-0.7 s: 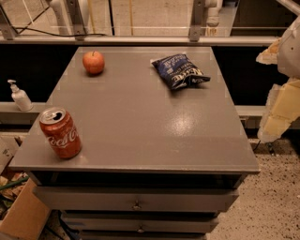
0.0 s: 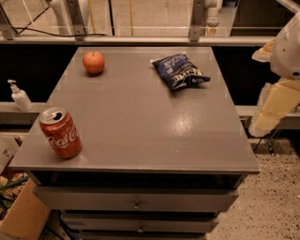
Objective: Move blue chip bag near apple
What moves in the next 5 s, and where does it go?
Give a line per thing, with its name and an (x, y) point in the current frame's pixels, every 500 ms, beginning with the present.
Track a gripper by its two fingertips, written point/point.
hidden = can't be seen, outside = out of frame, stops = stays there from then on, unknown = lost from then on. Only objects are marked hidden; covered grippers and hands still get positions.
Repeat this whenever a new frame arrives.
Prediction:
blue chip bag: (179, 71) (179, 71) (179, 71) (179, 71) (179, 71) (179, 71) (179, 71) (178, 70) (175, 66) stops
robot gripper: (254, 133)/(253, 57) (230, 115)/(237, 47) (217, 106)/(228, 43) (210, 101)/(222, 42) (202, 96)/(217, 41) (193, 93)/(210, 43) (185, 90)/(203, 45) (179, 89)/(197, 52) (178, 83)/(188, 62) (179, 76)/(184, 67) (179, 73)/(183, 67)

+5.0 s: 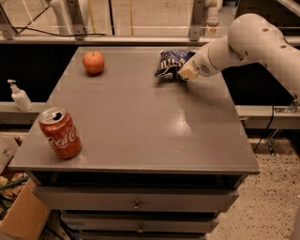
blue chip bag: (176, 65) (165, 53) (154, 42) (143, 45) (133, 48) (124, 53) (122, 59) (120, 62) (119, 62) stops
robot gripper: (179, 73)/(183, 67) (171, 58)/(176, 51) (163, 44)/(168, 36) (152, 46)/(157, 38) (141, 49)/(146, 41) (133, 53)/(138, 45) (130, 59)/(133, 51) (127, 64)/(130, 55) (125, 65)/(128, 57) (125, 76)/(129, 50) (132, 84)/(141, 33)

